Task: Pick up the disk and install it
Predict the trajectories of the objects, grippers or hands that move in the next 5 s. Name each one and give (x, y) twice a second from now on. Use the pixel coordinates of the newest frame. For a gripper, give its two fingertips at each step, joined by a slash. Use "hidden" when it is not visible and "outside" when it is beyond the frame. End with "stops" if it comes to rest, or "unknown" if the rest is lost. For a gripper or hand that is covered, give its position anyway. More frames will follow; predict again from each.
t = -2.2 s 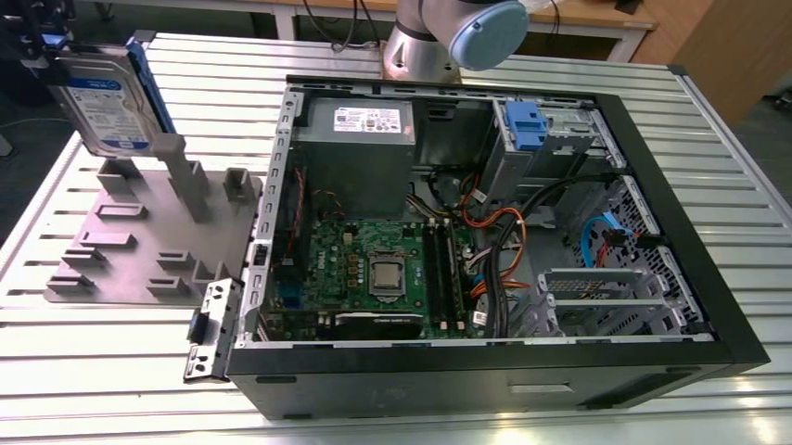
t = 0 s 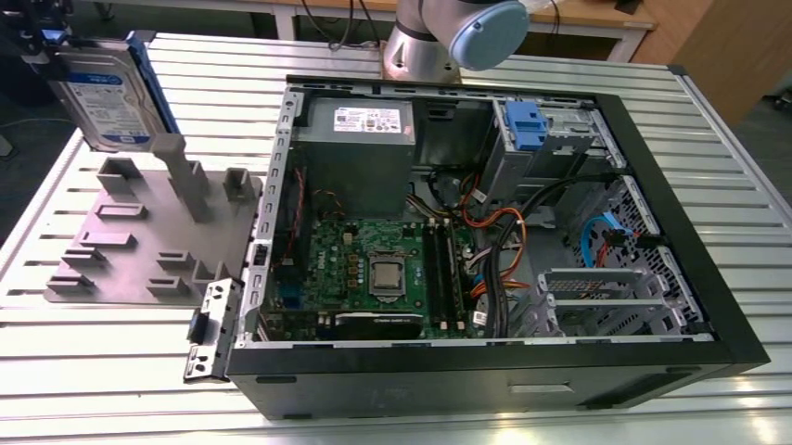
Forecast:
hard disk in blue caddy: (111, 94) (109, 90) (107, 85) (106, 81) (104, 77) (103, 75) (102, 73) (101, 71) (100, 70) stops
gripper: (74, 63)/(62, 77) (72, 59)/(60, 74) (69, 55)/(57, 69) (66, 50)/(54, 64) (64, 46)/(51, 60) (62, 42)/(49, 56) (59, 38)/(46, 52) (58, 35)/(44, 49) (57, 34)/(44, 48) (56, 32)/(43, 46) (54, 29)/(40, 43)

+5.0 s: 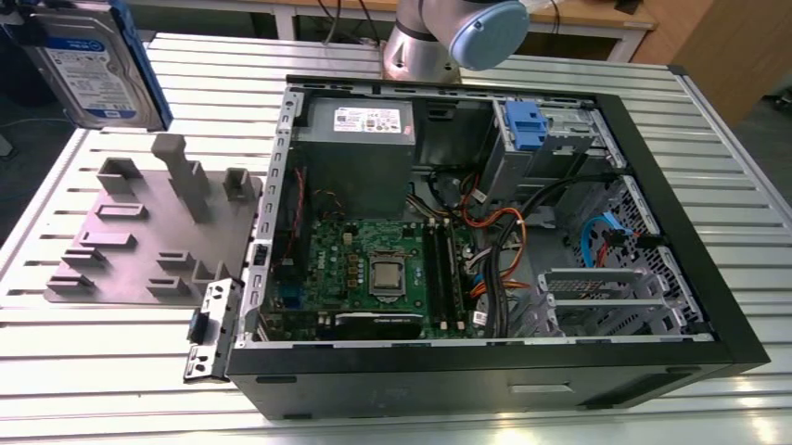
hard disk in blue caddy: (98, 64) (96, 61) (95, 58) (94, 56) (92, 54) (91, 51) (87, 45) (84, 40) (82, 35) stops
gripper: (54, 29)/(40, 43) (52, 25)/(38, 39) (50, 21)/(35, 35) (48, 18)/(33, 32) (46, 14)/(31, 28) (43, 11)/(29, 25) (40, 5)/(25, 18) outside/(20, 11) outside/(15, 2) stops

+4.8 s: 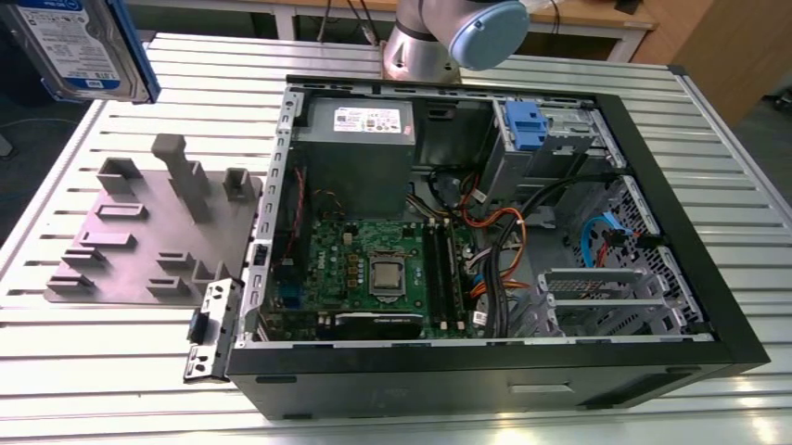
hard disk in blue caddy: (80, 33) (80, 32) (78, 29) (77, 26) (74, 22) (71, 17) (69, 13) (66, 7) (64, 7) stops
gripper: outside/(13, 0) outside outside outside outside outside outside outside outside outside outside

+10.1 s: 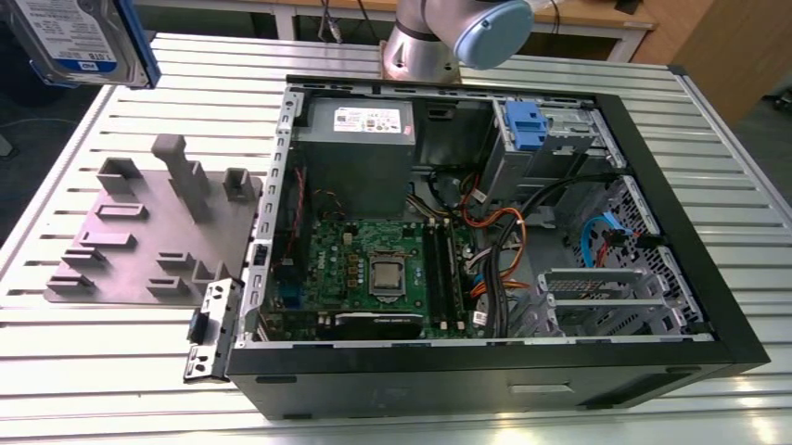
hard disk in blue caddy: (74, 16) (76, 16) (77, 16) (78, 16) (81, 16) (84, 16) (85, 17) (85, 19) (85, 20) (88, 22) (92, 22)

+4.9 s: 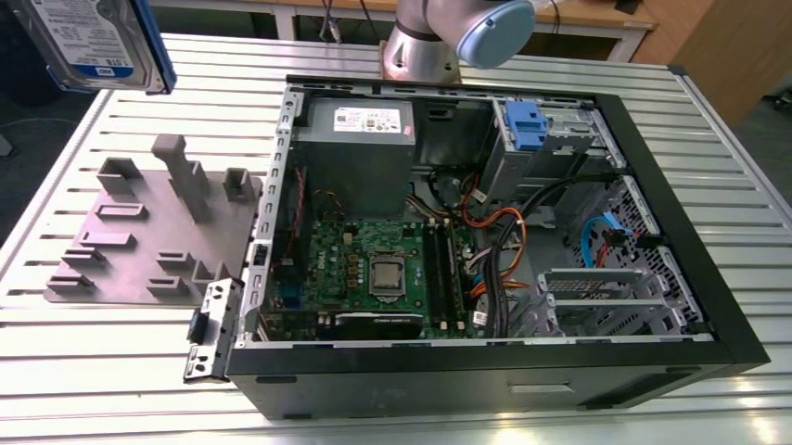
hard disk in blue caddy: (92, 22) (94, 23) (97, 24) (102, 25) (106, 26) (107, 28) (109, 29) (111, 30) (116, 30) (120, 30) (124, 30)

